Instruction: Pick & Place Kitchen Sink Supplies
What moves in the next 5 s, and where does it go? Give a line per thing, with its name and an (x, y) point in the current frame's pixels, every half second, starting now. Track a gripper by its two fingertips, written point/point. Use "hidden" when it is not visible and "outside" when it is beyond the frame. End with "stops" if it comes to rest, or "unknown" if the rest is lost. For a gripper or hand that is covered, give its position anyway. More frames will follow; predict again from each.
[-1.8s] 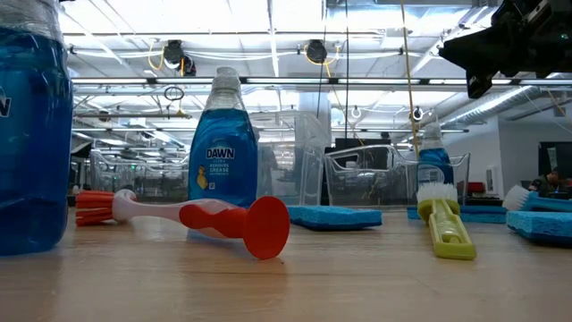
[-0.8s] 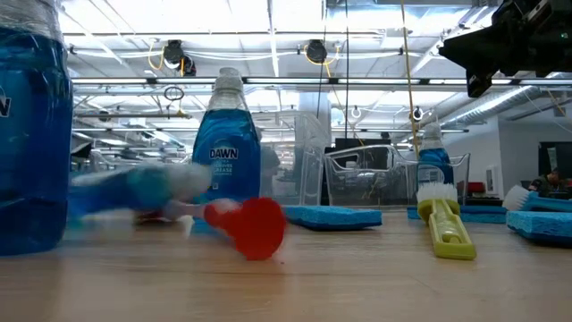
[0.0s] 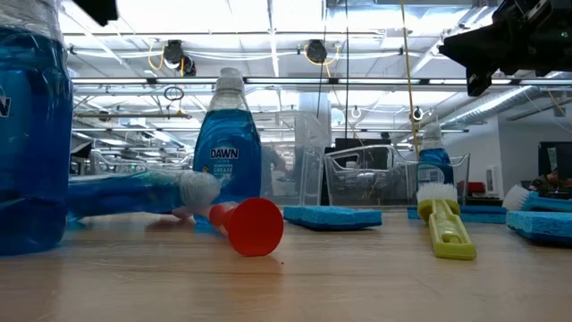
blue dish soap bottle: (227, 157) (227, 157) (227, 157) (227, 157) (227, 157) (227, 157) (234, 157) (241, 158) (245, 158) stops
robot's left gripper: (107, 32)/(113, 26) (194, 32)/(197, 22) (198, 73)/(200, 63) (198, 114)/(201, 101) (198, 149)/(200, 147) (199, 164)/(201, 165) (214, 166)/(214, 169) (213, 180)/(211, 183) (205, 190)/(201, 196) (204, 203)/(199, 209) (201, 204)/(198, 208)

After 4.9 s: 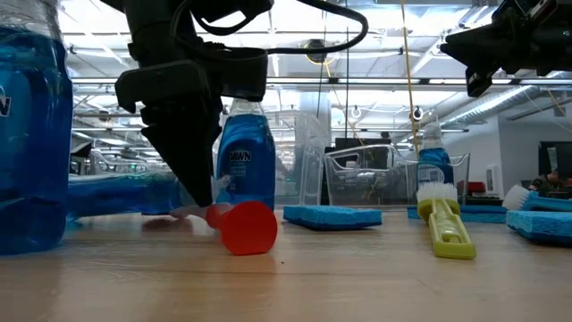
blue dish soap bottle: (128, 194) (117, 184) (112, 167) (110, 165) (106, 157) (102, 148) (111, 148) (124, 150) stops
robot's left gripper: (202, 204)/(198, 208) (192, 196)/(188, 199) (195, 138)/(192, 135) (192, 139)/(191, 137) (196, 102)/(198, 98) (173, 99)/(174, 94) (167, 94)/(168, 91) (177, 86)/(182, 84) (167, 84)/(172, 81) (161, 74)/(166, 70) (149, 56)/(155, 49)

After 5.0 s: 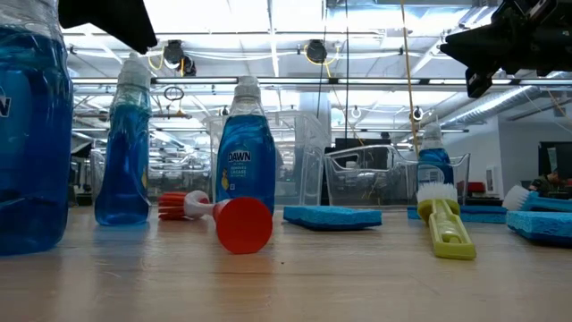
robot's left gripper: (149, 56)/(155, 49) (144, 52)/(151, 44) (128, 56)/(136, 47) (139, 63)/(148, 55) (147, 71)/(156, 65) (157, 75)/(164, 69) (151, 78)/(159, 73) (143, 84)/(163, 73) (128, 83)/(156, 64) (134, 88)/(163, 70) (134, 108)/(163, 96)

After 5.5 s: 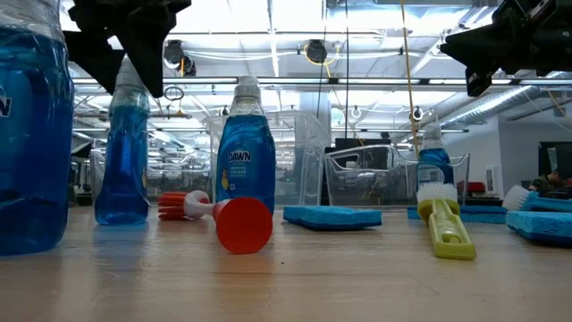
blue dish soap bottle: (125, 150) (117, 152) (115, 149) (119, 143) (129, 121) (168, 35) (217, 4) (271, 0) (319, 0) (325, 0) (332, 0)
robot's left gripper: (128, 110)/(155, 101) (125, 117)/(148, 110) (134, 114)/(147, 110) (140, 113)/(154, 109) (151, 91)/(163, 85) (187, 16)/(195, 2) outside outside outside outside outside
robot's right gripper: (446, 41)/(442, 47) (446, 42)/(442, 47) (446, 41)/(442, 47) (446, 41)/(442, 47) (446, 41)/(442, 47) (450, 37)/(446, 43) (437, 17)/(432, 23) outside/(393, 4) outside/(357, 5) outside outside

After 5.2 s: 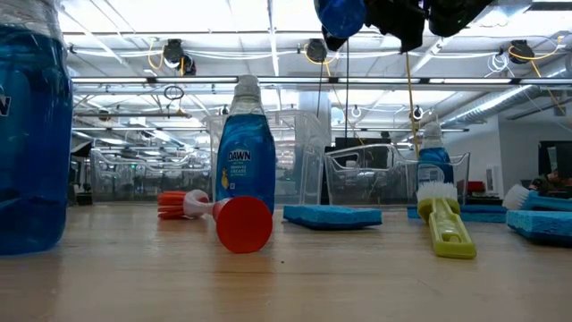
blue dish soap bottle: (334, 0) (342, 0) (339, 1) (337, 1) (341, 0) (341, 1) (337, 3) (340, 19) (348, 44) (355, 68) (375, 94)
robot's left gripper: outside outside outside outside outside outside outside outside outside (237, 16)/(246, 2) (230, 33)/(239, 23)
robot's right gripper: outside outside outside outside outside outside outside outside (307, 6)/(301, 23) (335, 41)/(340, 49) (376, 75)/(386, 81)

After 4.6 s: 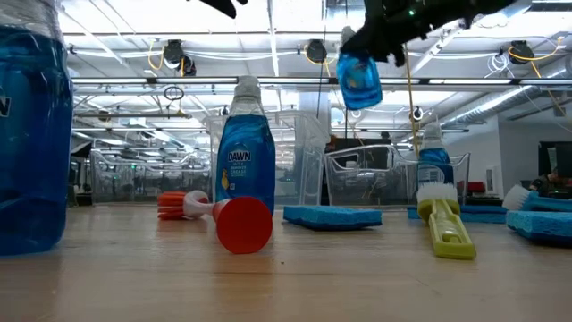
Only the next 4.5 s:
blue dish soap bottle: (357, 73) (380, 99) (404, 124) (410, 143) (408, 155) (408, 164) (408, 167) stops
robot's left gripper: (236, 18)/(245, 5) (229, 35)/(239, 26) (230, 52)/(241, 45) (222, 55)/(233, 45) (193, 48)/(202, 34) (192, 56)/(201, 43) stops
robot's right gripper: (344, 49)/(350, 57) (385, 82)/(395, 88) (394, 105)/(406, 109) (392, 123)/(405, 125) (390, 136)/(403, 138) (391, 141)/(406, 142) (391, 142)/(407, 143) (389, 142)/(408, 142) (388, 127)/(407, 127) (398, 59)/(415, 63)

